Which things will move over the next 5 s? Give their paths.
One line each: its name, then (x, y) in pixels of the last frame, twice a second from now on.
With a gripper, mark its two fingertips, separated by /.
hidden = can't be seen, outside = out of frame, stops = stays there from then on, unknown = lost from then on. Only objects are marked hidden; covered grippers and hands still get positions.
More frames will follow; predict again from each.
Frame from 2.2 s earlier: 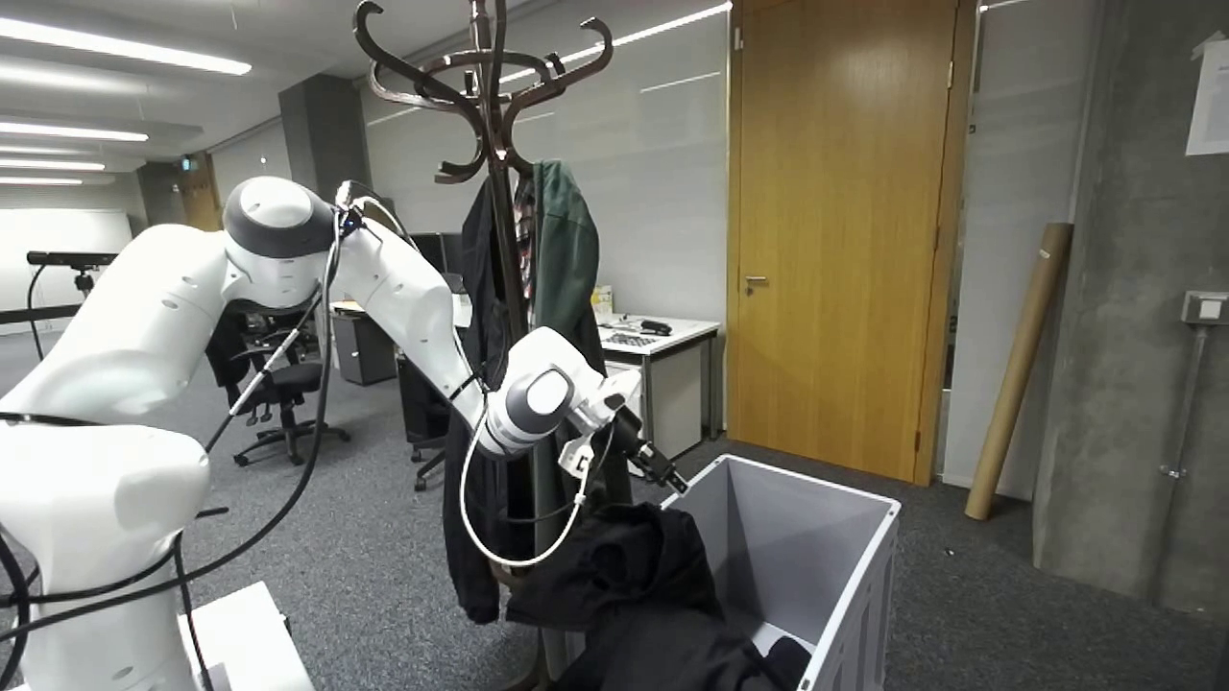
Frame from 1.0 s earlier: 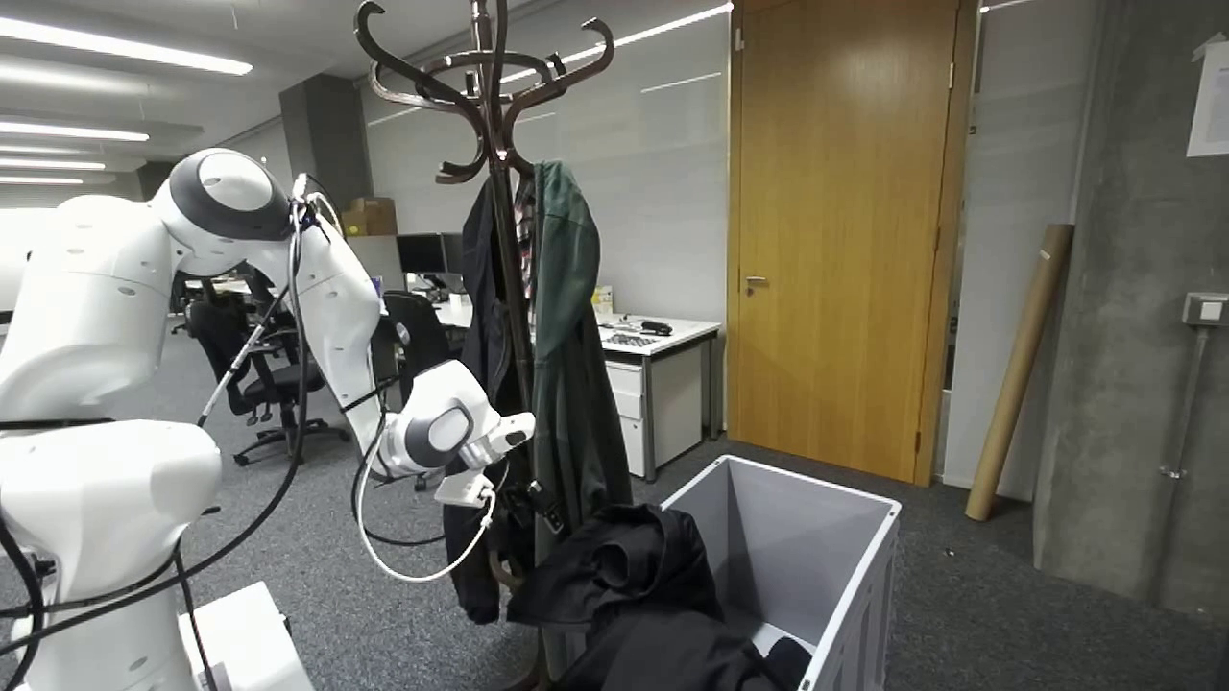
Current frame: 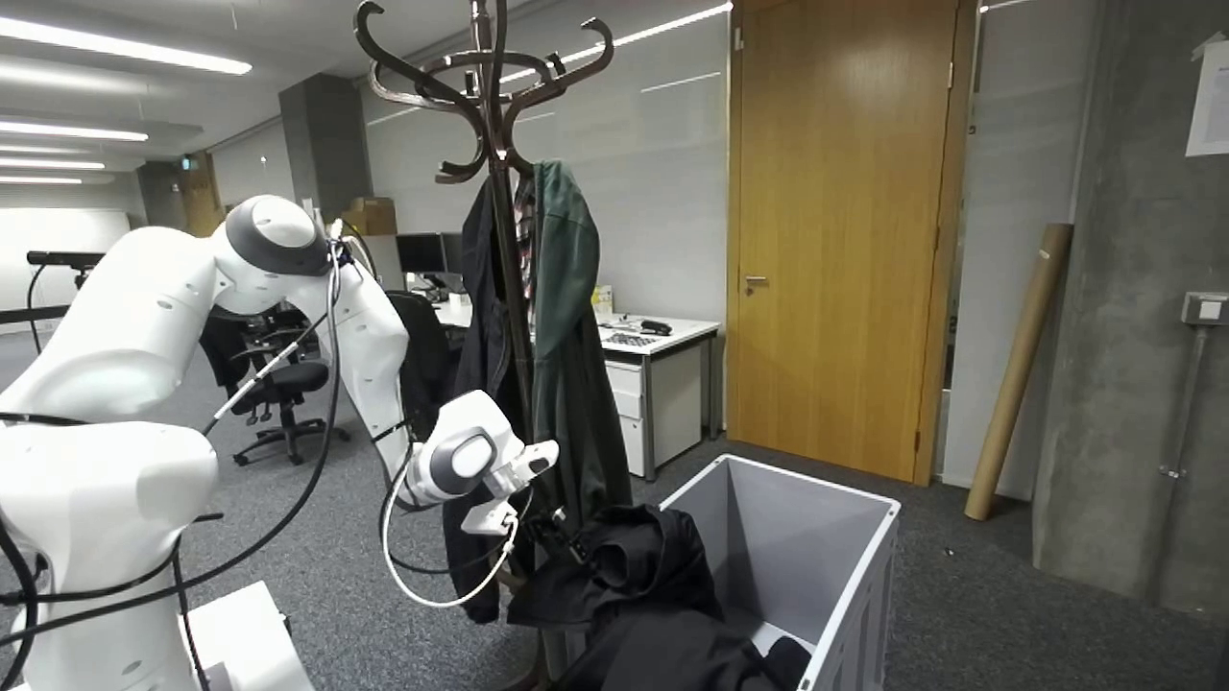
black jacket: (649, 610) (649, 612) (650, 613) (651, 614) (656, 613) (672, 611) (676, 610) (672, 610) (669, 604) (672, 601) (678, 601)
gripper: (584, 556)/(557, 554) (588, 565)/(561, 560) (584, 565)/(557, 560) (590, 577)/(575, 574) (594, 574)/(587, 574) (613, 561)/(608, 561) (616, 557)/(607, 558) (606, 551)/(603, 551) (626, 532)/(626, 532) (645, 520)/(644, 520) (677, 514)/(676, 514)

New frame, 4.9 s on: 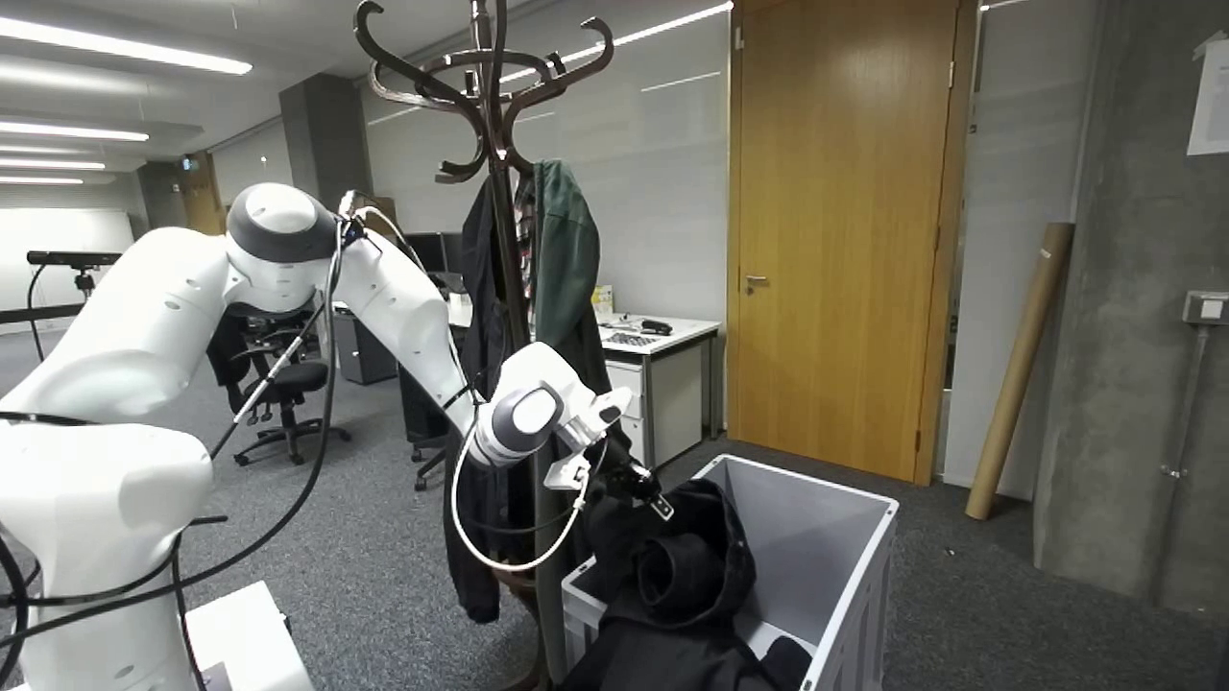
gripper: (668, 512)/(667, 512) (693, 521)/(684, 520) (688, 511)/(666, 508) (667, 501)/(643, 496) (626, 522)/(597, 518) (592, 567)/(564, 558) (591, 595)/(566, 579) (589, 594)/(564, 579) (586, 627)/(562, 603) (610, 665)/(586, 620) (621, 604)/(584, 565)

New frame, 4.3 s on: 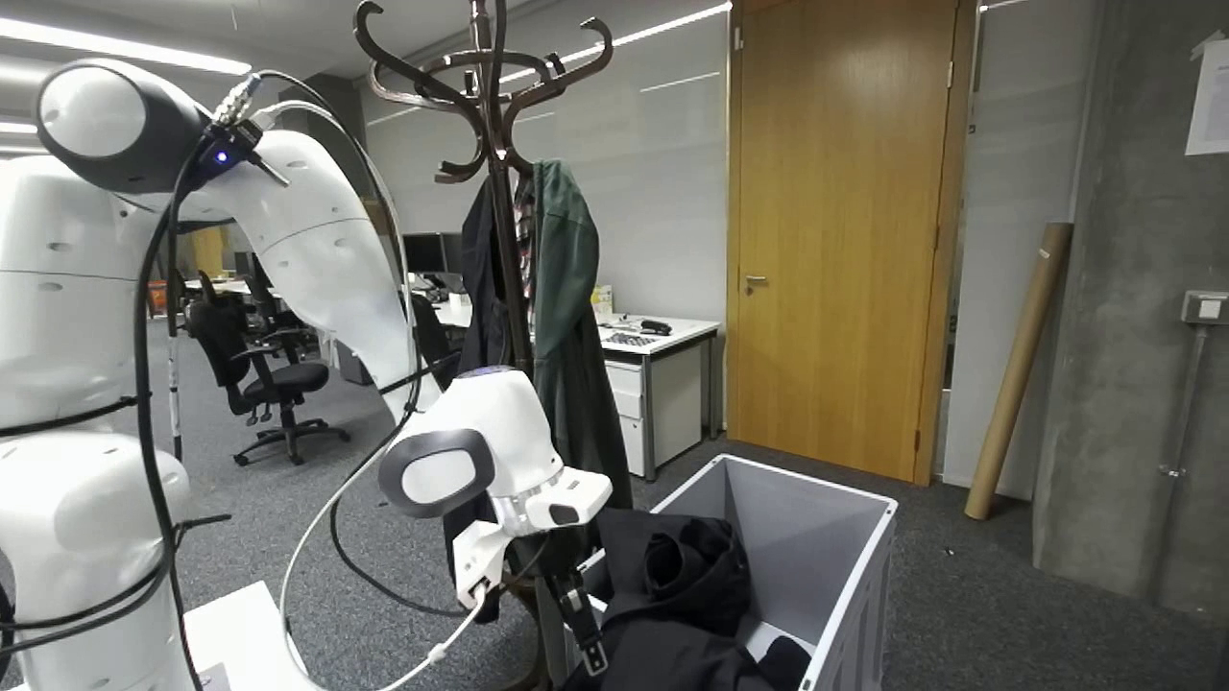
gripper: (601, 663)/(579, 623) (624, 618)/(589, 578) (626, 607)/(588, 566) (623, 615)/(585, 572) (641, 655)/(599, 605) outside/(608, 648) outside/(601, 662) outside/(603, 684) outside outside outside

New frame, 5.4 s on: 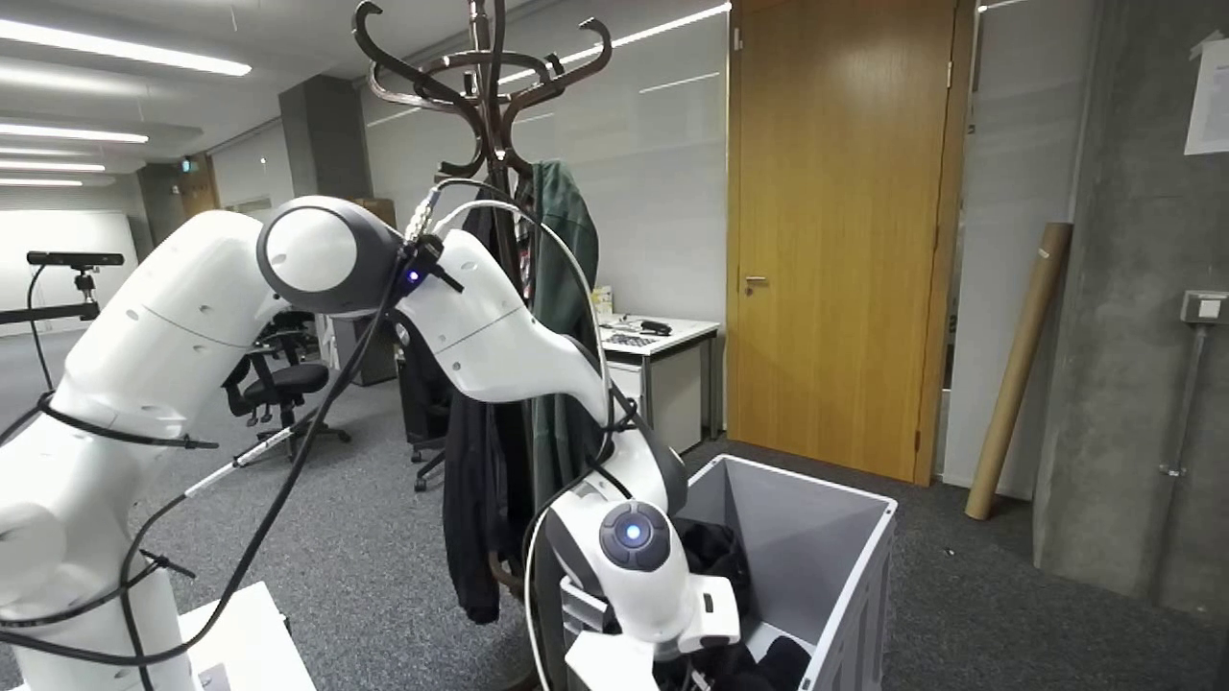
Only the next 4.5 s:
black jacket: (682, 616) (688, 609) (695, 582) (710, 591) (713, 606) (716, 623) (726, 632) stops
gripper: (678, 688)/(676, 686) (699, 588)/(698, 586) (705, 498)/(704, 497) (719, 503)/(718, 502) (738, 534)/(724, 518) (735, 566)/(701, 527) (667, 688)/(637, 633) outside/(578, 652) (574, 678)/(528, 637) (580, 646)/(532, 608)

